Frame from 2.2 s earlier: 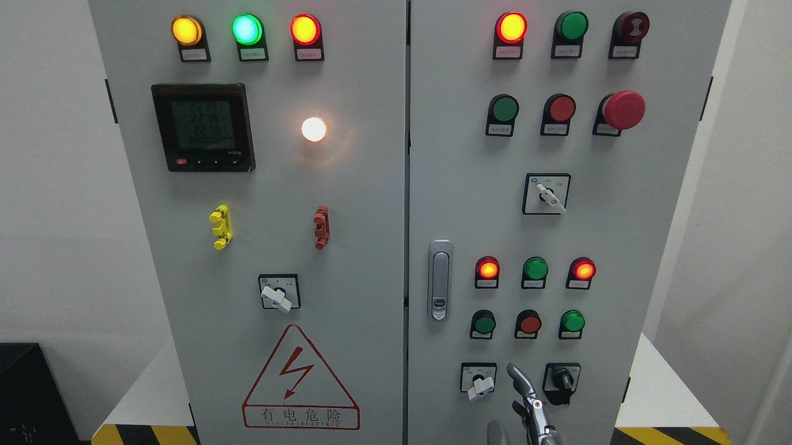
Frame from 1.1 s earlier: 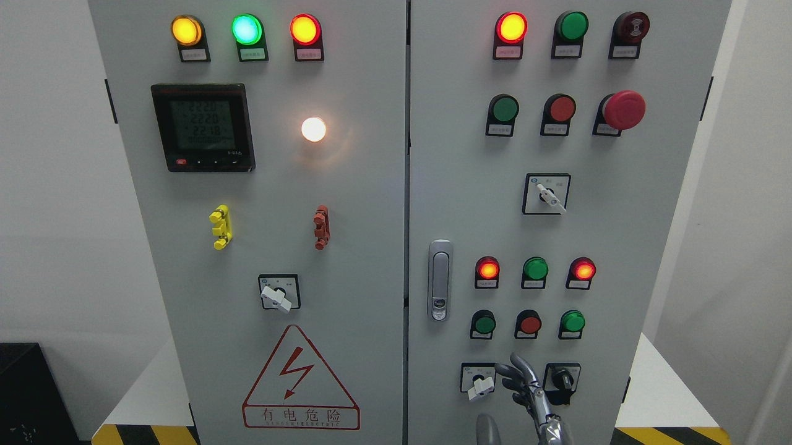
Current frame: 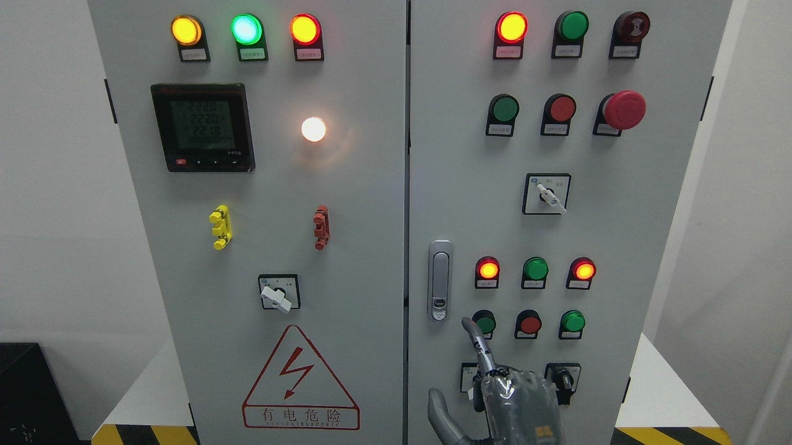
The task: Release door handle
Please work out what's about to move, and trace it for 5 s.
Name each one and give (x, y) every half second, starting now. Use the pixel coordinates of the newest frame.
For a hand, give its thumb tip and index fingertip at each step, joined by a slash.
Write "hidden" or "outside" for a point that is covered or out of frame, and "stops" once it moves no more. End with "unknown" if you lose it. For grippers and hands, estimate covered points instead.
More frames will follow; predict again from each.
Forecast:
gray five-fingered robot hand: (434, 391)/(465, 319) (427, 381)/(454, 312) (420, 373)/(441, 303) (418, 367)/(439, 302) (418, 368)/(439, 302) (417, 369)/(438, 303) (417, 371)/(439, 303) (417, 373)/(439, 304) (417, 377)/(440, 307) stops

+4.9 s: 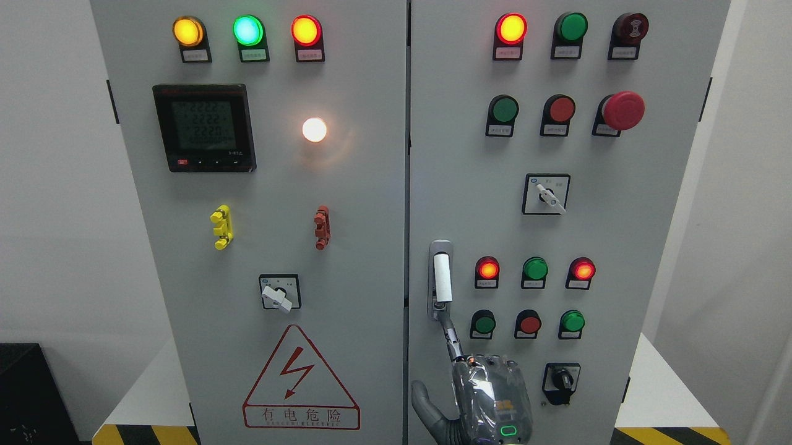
gray five-fingered robot hand: (417, 382)/(441, 311) (417, 382)/(441, 311) (417, 381)/(441, 311) (418, 377)/(441, 307) (420, 370)/(442, 311) (421, 361)/(446, 326) (420, 349)/(453, 333) (420, 330)/(460, 324) (421, 318)/(464, 316) (424, 310)/(467, 310) (427, 301)/(469, 303)

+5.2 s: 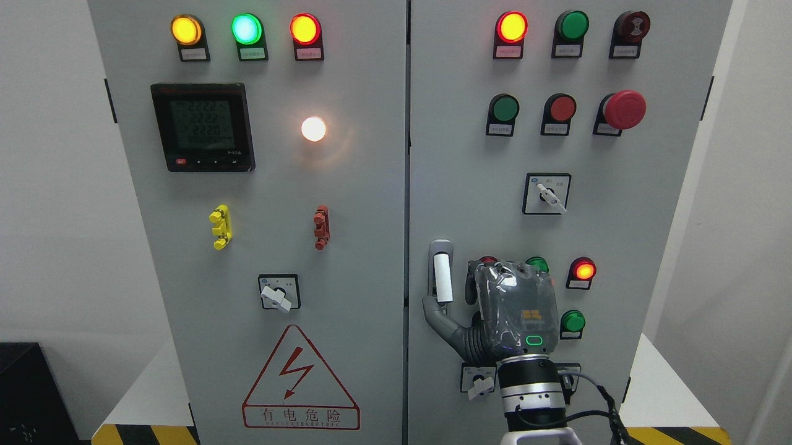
silver door handle lever: (443, 277) (445, 277) (448, 277) (451, 275) (454, 273) (455, 271) stops
gray five-fingered robot hand: (428, 298)/(470, 300) (434, 296)/(474, 302) (439, 294)/(479, 303) (446, 293)/(485, 301) (454, 290)/(491, 299) (460, 286)/(497, 296) (465, 282)/(501, 292) (469, 280)/(504, 289) (472, 279)/(507, 288) (479, 299)/(512, 309) (491, 330)/(521, 319)

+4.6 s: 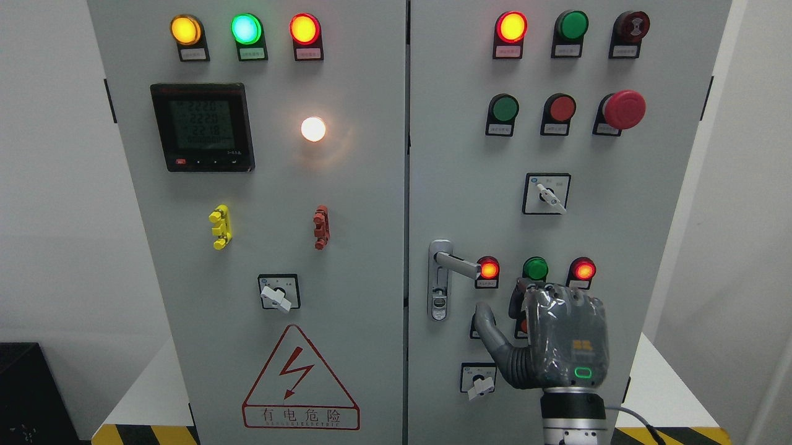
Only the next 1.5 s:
gray five-fingered robot hand: (481, 305)/(514, 315) (495, 334)/(526, 312) (518, 345)/(556, 280) (547, 345)/(598, 265)

